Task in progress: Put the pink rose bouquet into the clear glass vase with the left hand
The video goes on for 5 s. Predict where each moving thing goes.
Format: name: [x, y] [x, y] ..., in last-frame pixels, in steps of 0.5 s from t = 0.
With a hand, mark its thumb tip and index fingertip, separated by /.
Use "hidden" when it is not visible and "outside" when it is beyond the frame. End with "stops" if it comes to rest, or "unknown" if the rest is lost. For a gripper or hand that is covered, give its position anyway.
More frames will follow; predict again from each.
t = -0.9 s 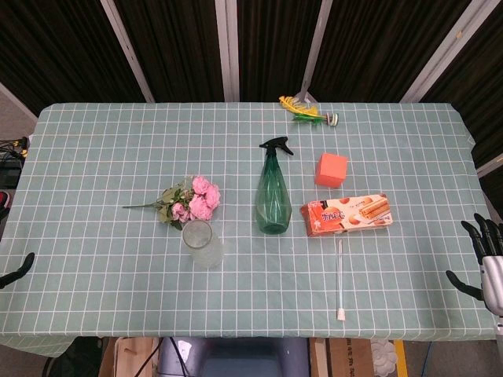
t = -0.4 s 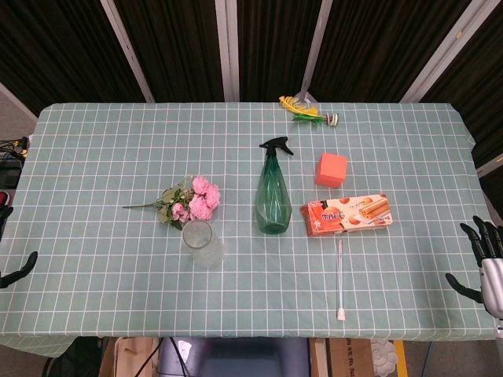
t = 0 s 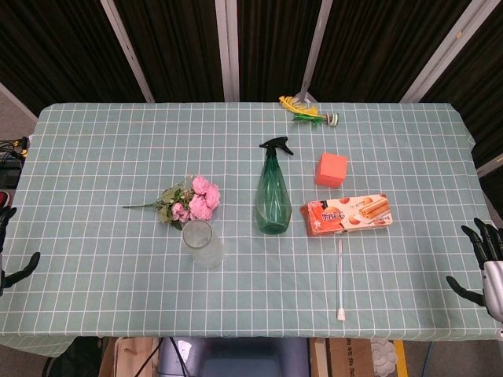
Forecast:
pink rose bouquet: [186, 203] [186, 203] [186, 203] [186, 203] [186, 203] [189, 202] [184, 198] [140, 179] [101, 163] [130, 190] [164, 207]
left robot hand: [39, 254]/[16, 209] [75, 231]/[66, 183] [133, 221]/[136, 174] [164, 227]/[169, 180] [178, 226]/[182, 181] [187, 223]/[193, 185] [180, 214]/[189, 183] [135, 203]/[138, 167] [106, 199]/[105, 167] [141, 231]/[143, 196] [174, 245]/[177, 212]
right robot hand: [448, 277]/[462, 227] [446, 276]/[460, 225] [447, 276]/[461, 225] [447, 276]/[461, 225] [446, 276]/[459, 226] [444, 277]/[456, 226] stops

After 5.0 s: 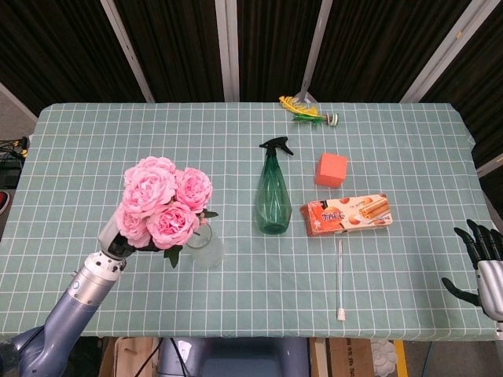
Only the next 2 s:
pink rose bouquet: [164, 207] [189, 213] [206, 228] [207, 231] [207, 234]
left robot hand: [174, 245]/[177, 212] [193, 247]/[196, 214] [196, 254]/[200, 212] [187, 251]/[199, 197] [124, 240]/[121, 190]

